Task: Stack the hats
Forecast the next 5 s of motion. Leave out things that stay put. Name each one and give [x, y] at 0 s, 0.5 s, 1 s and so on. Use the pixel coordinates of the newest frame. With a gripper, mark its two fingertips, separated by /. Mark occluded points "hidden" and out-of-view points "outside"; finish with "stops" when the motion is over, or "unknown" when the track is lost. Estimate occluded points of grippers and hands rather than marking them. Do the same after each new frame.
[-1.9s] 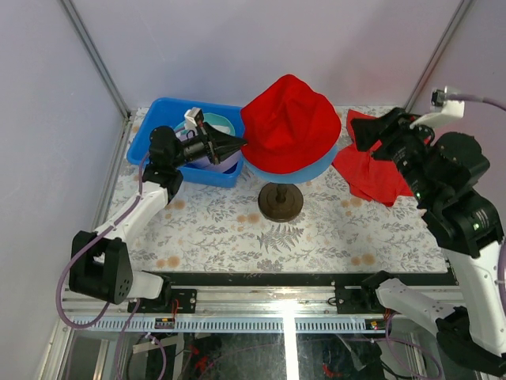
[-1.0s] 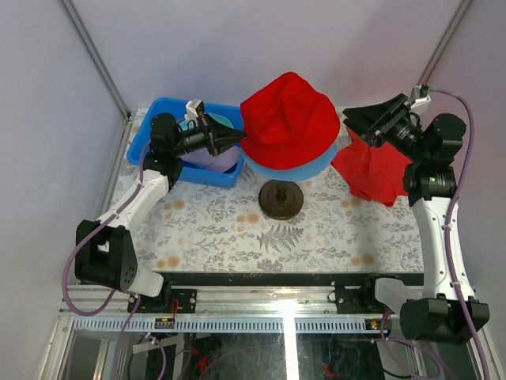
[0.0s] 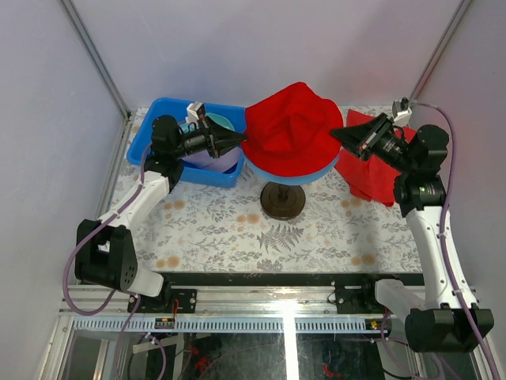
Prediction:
red bucket hat: [293, 131] [292, 133] [290, 131] [294, 130] [291, 129] [290, 130] [289, 131] [286, 135] [287, 138] [284, 137] [280, 137]
light blue bucket hat: [292, 141] [291, 141] [289, 138] [293, 136] [290, 136] [289, 137] [287, 138] [286, 141] [285, 143] [282, 142] [279, 142]
robot's left gripper: [248, 138]/[248, 138] [248, 138]/[248, 138] [249, 135]/[249, 135] [251, 129]/[251, 129] [250, 120]/[250, 120] [251, 118]/[251, 118] [251, 116]/[251, 116] [251, 116]/[251, 116] [251, 116]/[251, 116] [249, 117]/[249, 117] [244, 121]/[244, 121]
robot's right gripper: [331, 131]/[331, 131] [333, 140]/[333, 140] [328, 149]/[331, 154] [350, 121]/[359, 127] [339, 105]/[344, 111] [335, 105]/[334, 112] [330, 113]/[330, 115] [326, 131]/[326, 131] [327, 143]/[327, 143] [321, 145]/[321, 145] [319, 139]/[319, 139]

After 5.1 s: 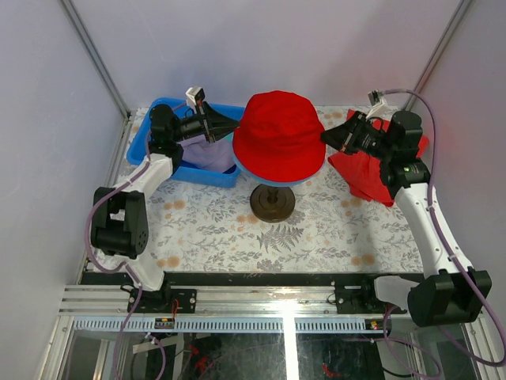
lavender bucket hat: [210, 150] [210, 150] [210, 150] [210, 150] [210, 150] [210, 150] [210, 149] [209, 121] [212, 83] [225, 57] [251, 55]
robot's left gripper: [242, 124]/[242, 124] [239, 131]/[239, 128] [224, 127]/[224, 122] [201, 140]/[206, 130] [197, 144]/[202, 131] [199, 143]/[203, 130] [204, 138]/[204, 138] [202, 112]/[202, 112] [193, 45]/[193, 45] [209, 15]/[209, 15] [229, 10]/[229, 10]
robot's right gripper: [318, 137]/[318, 137] [314, 156]/[318, 159] [313, 160]/[322, 165] [312, 160]/[329, 168] [321, 162]/[338, 171] [327, 160]/[344, 170] [327, 159]/[344, 170] [327, 153]/[342, 164] [330, 133]/[344, 143] [342, 89]/[345, 98] [358, 57]/[335, 76]

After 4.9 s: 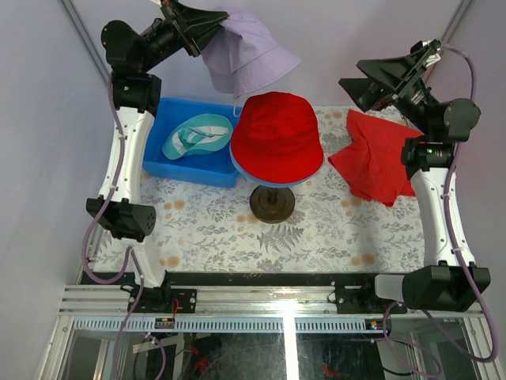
lavender bucket hat: [247, 54] [261, 57] [263, 59] [270, 68] [267, 80] [264, 93] [278, 124] stops
robot's left gripper: [224, 12]/[224, 12] [245, 13]/[245, 13] [249, 17]/[249, 17] [246, 29]/[246, 29] [231, 27]/[231, 27] [223, 47]/[223, 47] [237, 75]/[236, 70] [223, 119]/[221, 112] [230, 143]/[230, 132] [235, 146]/[235, 134] [239, 136]/[238, 131]
robot's right gripper: [358, 62]/[341, 78] [329, 63]/[305, 89] [321, 55]/[300, 82] [305, 64]/[305, 64] [302, 81]/[302, 81] [301, 99]/[301, 99] [316, 131]/[316, 131] [315, 139]/[315, 139] [313, 133]/[313, 133] stops

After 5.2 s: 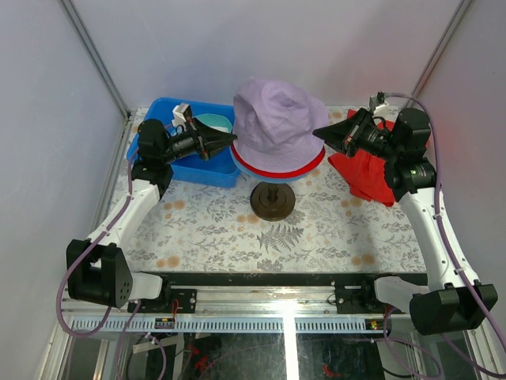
robot's left gripper: [239, 137]/[239, 137] [238, 131]/[238, 131] [240, 120]/[240, 120] [241, 119]/[241, 119] [241, 118]/[241, 118] [241, 118]/[241, 118] [242, 126]/[242, 126] [240, 130]/[240, 130] [240, 154]/[240, 154] [232, 140]/[232, 140] [196, 139]/[199, 134]
robot's right gripper: [314, 132]/[314, 132] [315, 132]/[317, 139] [340, 118]/[345, 127] [337, 97]/[332, 106] [327, 99]/[320, 109] [318, 102]/[316, 104] [319, 110]/[319, 110] [321, 123]/[321, 123] [322, 133]/[322, 133] [311, 153]/[315, 159] [314, 167]/[323, 174]

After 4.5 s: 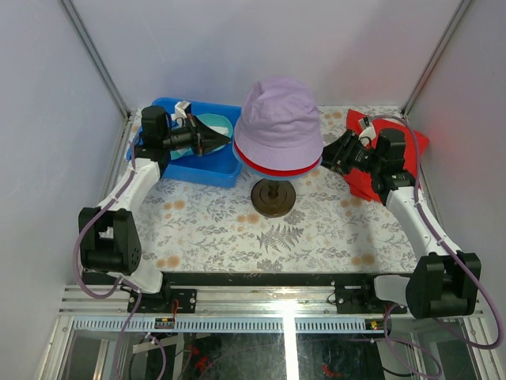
robot's left gripper: [231, 139]/[231, 139] [194, 140]/[198, 134] [178, 144]/[197, 130] [189, 155]/[212, 150] [184, 146]/[208, 144] [186, 141]/[209, 143] [186, 139]/[210, 142] [188, 140]/[211, 144] [191, 147]/[213, 152] [197, 153]/[208, 155] [212, 152]/[212, 152]
robot's right gripper: [311, 154]/[315, 159] [314, 167]/[324, 175] [316, 168]/[328, 176] [319, 168]/[331, 178] stops

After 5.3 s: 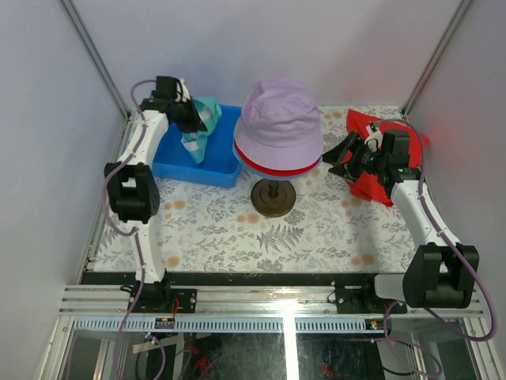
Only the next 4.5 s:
turquoise bucket hat: [200, 127] [193, 84] [195, 52] [220, 51] [237, 54] [244, 51] [252, 48] [279, 44] [286, 61] [275, 75]
robot's left gripper: [206, 129]/[206, 129] [194, 77]/[194, 77] [185, 50]/[185, 50] [212, 51]/[212, 51] [236, 57]/[236, 57] [244, 55]/[244, 55] [220, 51]/[200, 27] [222, 61]/[203, 40] [224, 75]/[206, 56] [226, 77]/[209, 58]
robot's right gripper: [320, 157]/[330, 169] [326, 123]/[335, 134] [343, 62]/[352, 64] [278, 38]/[287, 23] [244, 49]/[256, 38] [251, 41]/[251, 41] [262, 36]/[262, 36] [312, 20]/[312, 20] [288, 51]/[288, 51] [277, 63]/[277, 63]

